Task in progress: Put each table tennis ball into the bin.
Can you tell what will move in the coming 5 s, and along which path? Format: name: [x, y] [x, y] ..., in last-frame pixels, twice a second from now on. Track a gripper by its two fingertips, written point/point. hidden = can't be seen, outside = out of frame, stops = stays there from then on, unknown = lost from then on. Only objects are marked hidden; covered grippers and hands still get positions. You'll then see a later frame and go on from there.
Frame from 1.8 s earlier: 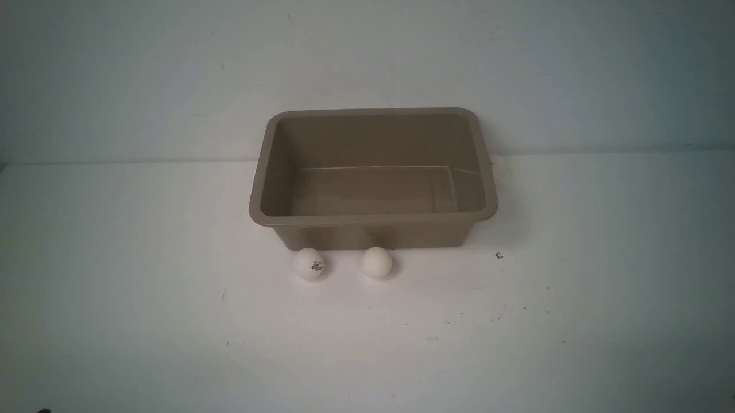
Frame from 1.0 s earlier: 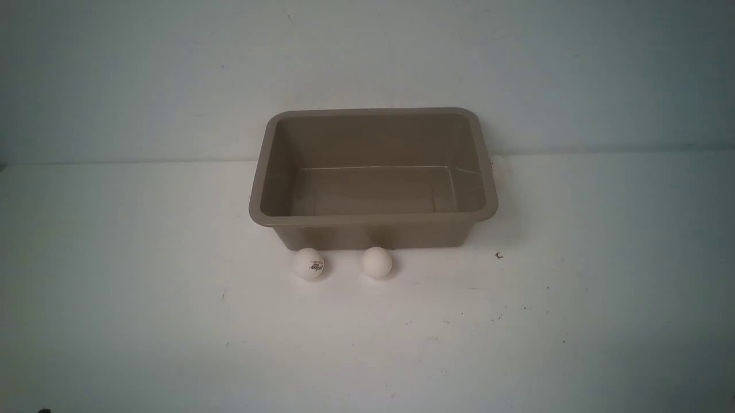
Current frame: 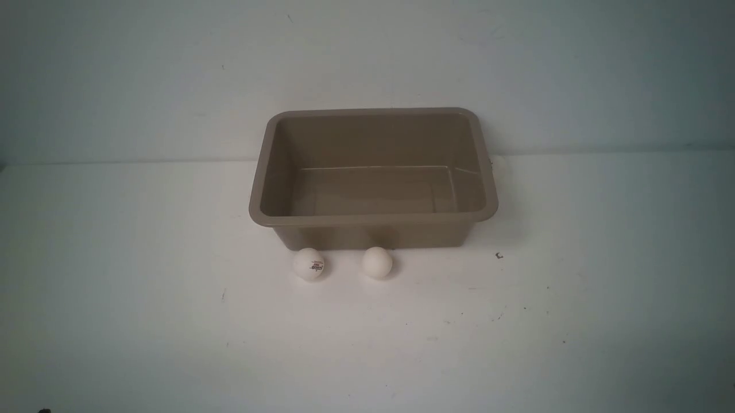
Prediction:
robot's left gripper: outside outside outside outside outside/[48, 402] outside/[17, 351] [22, 363]/[75, 359] [85, 286]/[140, 308] [79, 273]/[135, 296] [100, 297]/[153, 323] [101, 302]/[154, 330]
robot's right gripper: outside outside outside outside outside [706, 217]/outside [721, 74]/outside [692, 162]/outside [618, 91]/[653, 88] [553, 86]/[577, 93] [511, 131]/[533, 135]

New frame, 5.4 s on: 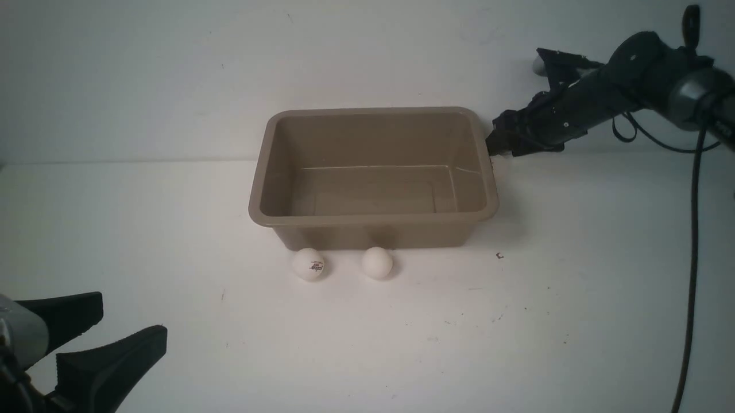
white table tennis ball: [494, 170] [494, 170] [506, 164] [476, 156] [417, 146] [405, 187] [389, 198] [371, 189] [363, 182] stops
white table tennis ball: hidden hidden [489, 200] [494, 202] [501, 205] [499, 205] [499, 205] [500, 205] [501, 205] [500, 204] [511, 172]
robot's left gripper: [106, 308]/[158, 337] [106, 308]/[158, 339] [106, 308]/[158, 339] [106, 307]/[158, 339] [102, 303]/[155, 333] [102, 303]/[155, 333] [97, 297]/[151, 326] [90, 287]/[145, 319] [90, 285]/[145, 319] [91, 287]/[146, 320] [94, 290]/[148, 325]
robot's right gripper: [486, 149]/[509, 150] [485, 160]/[508, 161] [488, 162]/[507, 163] [523, 90]/[544, 89] [410, 143]/[426, 140] [419, 141]/[448, 127] [560, 109]/[591, 84] [537, 182]/[551, 156] [507, 218]/[515, 194] [501, 208]/[509, 181] [490, 219]/[498, 195]

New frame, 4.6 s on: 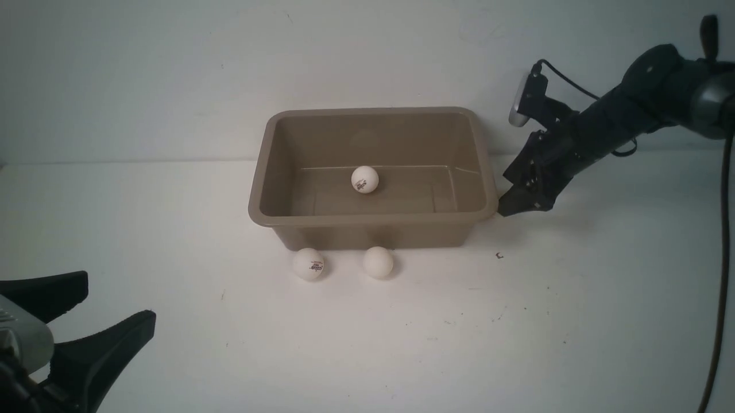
white table tennis ball: [500, 203] [514, 165] [512, 135] [450, 136] [417, 152] [404, 177] [397, 178] [396, 188] [395, 194] stops
robot's left gripper: [91, 287]/[146, 320] [95, 291]/[149, 325] [98, 294]/[151, 329] [103, 290]/[155, 323] [102, 284]/[155, 316] [75, 257]/[133, 287] [68, 251]/[128, 281] [68, 251]/[128, 280] [68, 251]/[128, 281] [74, 256]/[132, 286] [75, 256]/[133, 287]
robot's right gripper: [499, 208]/[506, 181] [494, 219]/[502, 198] [529, 129]/[541, 108] [420, 145]/[427, 125] [413, 134]/[437, 101] outside [443, 136]/[490, 113] [428, 279]/[471, 257] [384, 257]/[417, 245] [338, 274]/[372, 253] [340, 271]/[377, 257]

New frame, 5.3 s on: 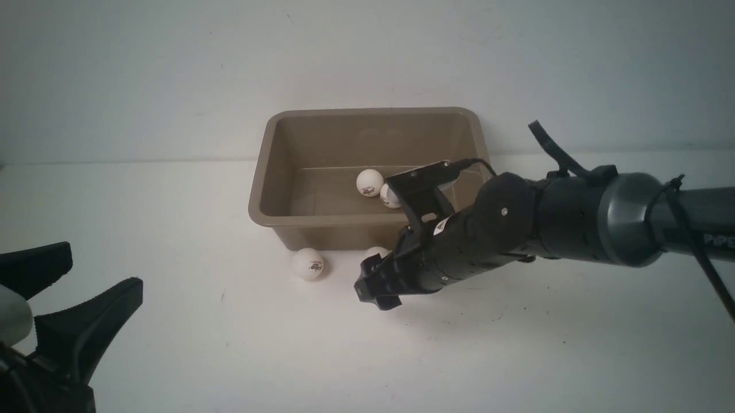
white table tennis ball: [377, 263] [377, 263] [376, 262] [372, 260] hidden hidden [351, 259] [394, 174] [441, 180] [425, 224] [400, 226]
white table tennis ball: hidden hidden hidden hidden hidden hidden [212, 212] [203, 215] [205, 215] [214, 215] [227, 213]
robot's left gripper: [75, 256]/[133, 287] [75, 256]/[133, 287] [75, 256]/[133, 287] [75, 256]/[133, 287] [75, 256]/[133, 287] [75, 257]/[134, 287] [75, 257]/[134, 287] [75, 257]/[134, 287] [76, 257]/[134, 288] [89, 269]/[145, 301] [89, 269]/[145, 301]
robot's right gripper: [362, 292]/[398, 276] [385, 271]/[422, 263] [366, 253]/[402, 250] [359, 264]/[394, 262] [360, 267]/[384, 267] [341, 247]/[366, 242] [338, 275]/[360, 260] [400, 162]/[425, 149] [430, 174]/[452, 159] [431, 152]/[468, 126] outside

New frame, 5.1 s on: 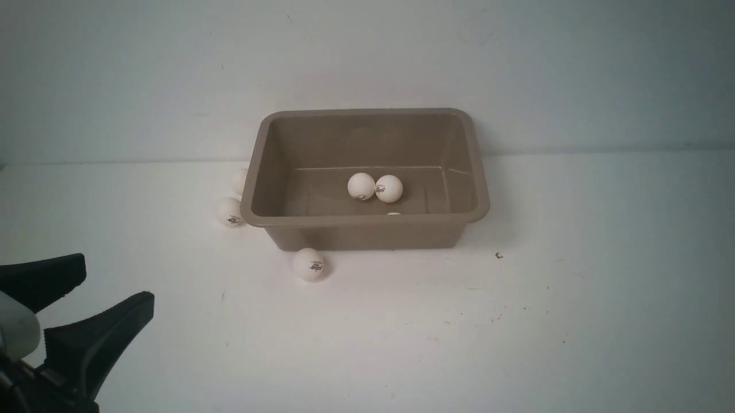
white table tennis ball: [394, 226] [365, 224] hidden hidden hidden [343, 225] hidden hidden [332, 225] hidden [337, 225]
white table tennis ball: [309, 264] [309, 264] [309, 264] [309, 264] [309, 264] hidden hidden hidden hidden [351, 246] [340, 165]
white table tennis ball: [231, 212] [242, 210] [247, 213] [252, 217] [257, 220] hidden hidden hidden hidden hidden [257, 229]
robot's left gripper: [89, 269]/[145, 301] [90, 268]/[146, 300] [95, 263]/[150, 293] [186, 271]/[223, 282] [231, 272]/[263, 292] [263, 262]/[296, 274] [294, 257]/[324, 263] [293, 259]/[322, 265] [318, 269]/[337, 273] [357, 274]/[373, 282] [321, 162]/[340, 173]
robot's right gripper: outside [509, 18]/[565, 17] [681, 168]/outside [698, 187]/outside [690, 179]/outside [690, 180]/outside [689, 177]/outside stops

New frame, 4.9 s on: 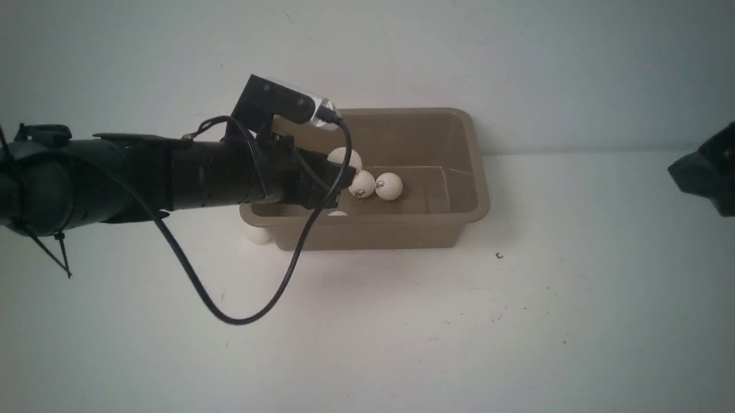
white table tennis ball: [338, 225] [334, 226] [350, 227] [365, 227] [359, 226] [347, 227] hidden [325, 228] [331, 227] [342, 226] [345, 225]
white table tennis ball: [345, 164] [322, 169] hidden hidden hidden [342, 171] stops
robot's left gripper: [331, 166]/[350, 176] [311, 166]/[329, 179] [270, 89]/[305, 109] [289, 118]/[320, 145] [288, 245]/[316, 267] [182, 195]/[214, 214] [181, 185]/[204, 201] [182, 182]/[199, 202] [219, 212]/[235, 237] [229, 214]/[245, 237] [245, 209]/[261, 231]
robot's right gripper: [687, 175]/outside [667, 183]/[731, 141] [668, 183]/[732, 141] [668, 183]/[733, 140] [667, 183]/[731, 141] [665, 184]/[729, 142] [658, 187]/[721, 146] [655, 188]/[718, 147] [652, 189]/[714, 148] stops

